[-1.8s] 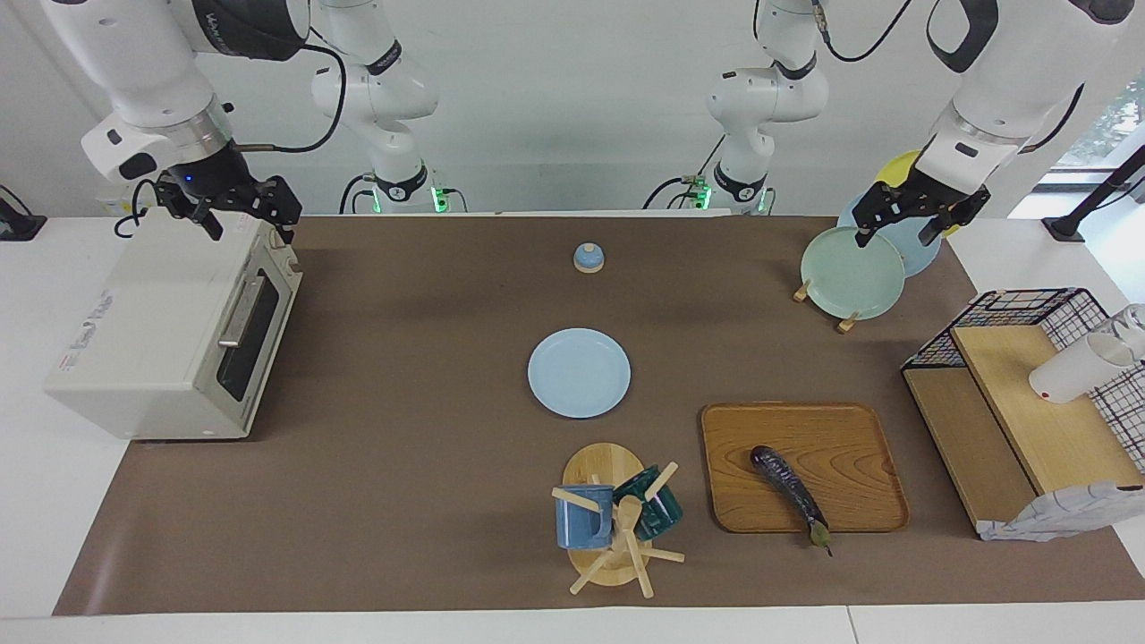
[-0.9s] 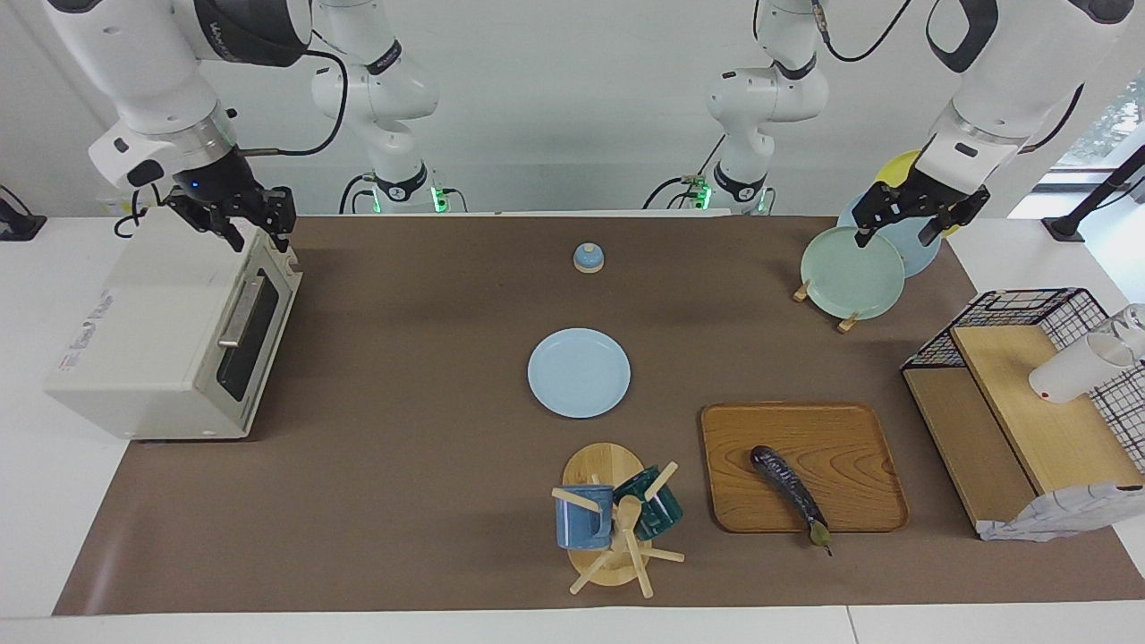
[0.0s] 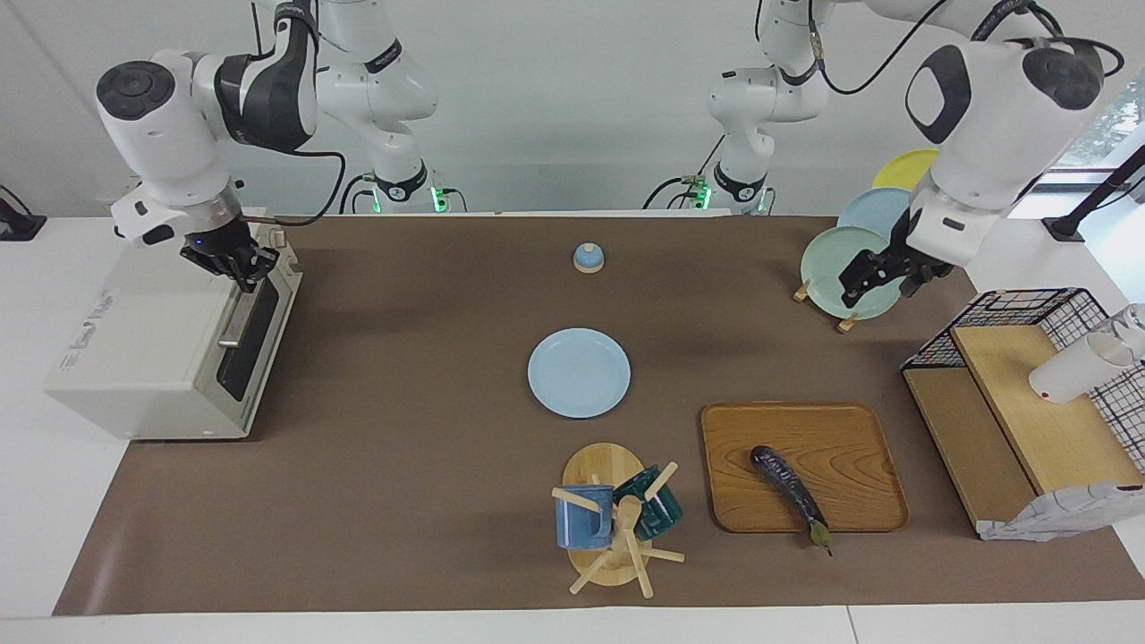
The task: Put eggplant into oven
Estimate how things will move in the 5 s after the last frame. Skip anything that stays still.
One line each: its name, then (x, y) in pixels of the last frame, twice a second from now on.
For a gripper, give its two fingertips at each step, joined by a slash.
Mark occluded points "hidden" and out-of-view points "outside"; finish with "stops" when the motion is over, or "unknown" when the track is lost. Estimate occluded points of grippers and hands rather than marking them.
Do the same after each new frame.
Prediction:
purple eggplant: (791, 490) (791, 490) (791, 490) (791, 490) (791, 490) (795, 482) (753, 424) (642, 369) (593, 366) (584, 370) (583, 370)
oven door with glass window: (252, 334) (252, 334) (258, 338) (270, 345) (290, 355) (305, 360) stops
robot's left gripper: (853, 300)/(906, 290) (832, 414)/(877, 395) (797, 484)/(830, 456) (773, 490)/(806, 463) (767, 488)/(791, 470) (775, 475)/(789, 466) (746, 405)/(763, 397) (618, 343)/(638, 340) (572, 352)/(590, 350) (568, 353)/(605, 349) (661, 336)/(712, 331)
robot's right gripper: (248, 289)/(249, 289) (250, 303)/(250, 303) (263, 308)/(264, 308) (321, 334)/(321, 334) (351, 365)/(351, 365) (358, 382)/(359, 382) (380, 370)/(380, 370) (353, 335)/(354, 335) (380, 335)/(383, 335) (368, 335)/(396, 336) (447, 336)/(478, 336)

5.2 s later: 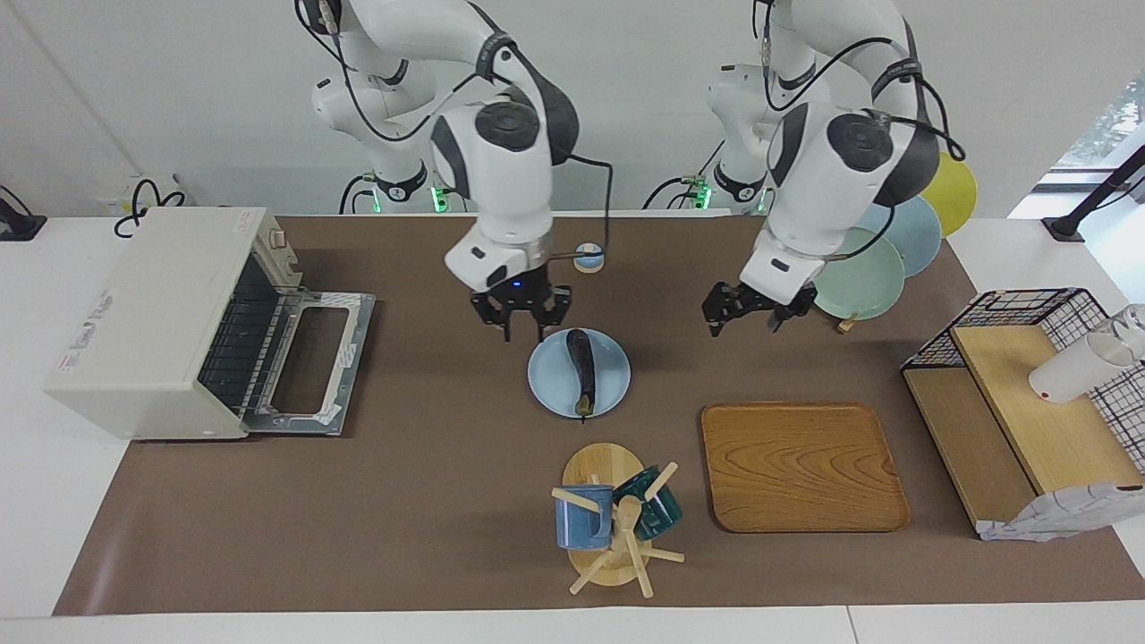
purple eggplant: (583, 370) (583, 370) (583, 370) (582, 369) (531, 342) (437, 335) (282, 329) (234, 334) (247, 333) (258, 333) (258, 333)
light blue plate: (578, 372) (578, 372) (578, 372) (578, 372) (526, 344) (430, 337) (282, 327) (238, 333) (251, 333) (261, 333) (261, 333)
robot's left gripper: (715, 333)/(767, 329) (811, 313)/(867, 312) (829, 256)/(887, 255) (834, 253)/(892, 251) stops
robot's right gripper: (508, 339)/(538, 339) (627, 365)/(653, 365) (623, 374)/(647, 375) (628, 374)/(630, 374) (584, 348)/(585, 348) (430, 348)/(431, 348) (311, 327)/(312, 327) (283, 337)/(284, 337) (287, 336)/(294, 338) (288, 336)/(301, 339) (362, 362)/(365, 363)

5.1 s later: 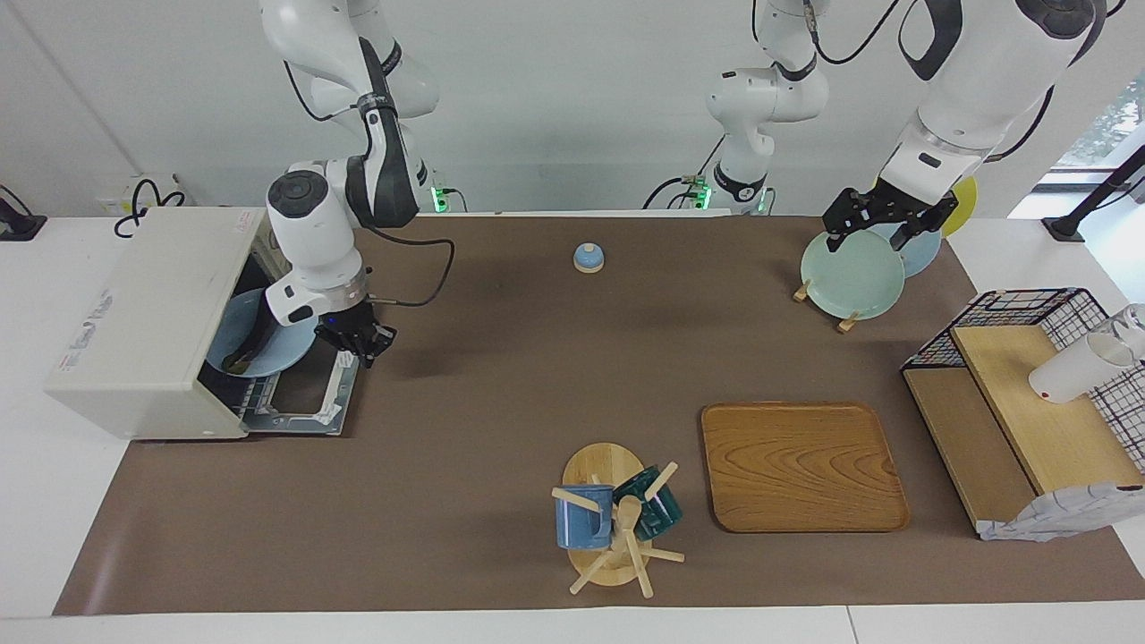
light blue plate: (261, 333) (261, 333) (261, 333) (248, 329) (222, 332) stops
oven door with glass window: (309, 361) (309, 361) (309, 361) (294, 357) (260, 339) stops
robot's right gripper: (369, 367)/(371, 367) (373, 369)/(376, 369) (360, 367)/(362, 368) (340, 351)/(343, 351) (260, 320)/(264, 320) (258, 300)/(267, 301) (262, 277)/(279, 277) (246, 265)/(299, 265) (225, 260)/(290, 261) (225, 256)/(292, 256) (215, 251)/(281, 253)

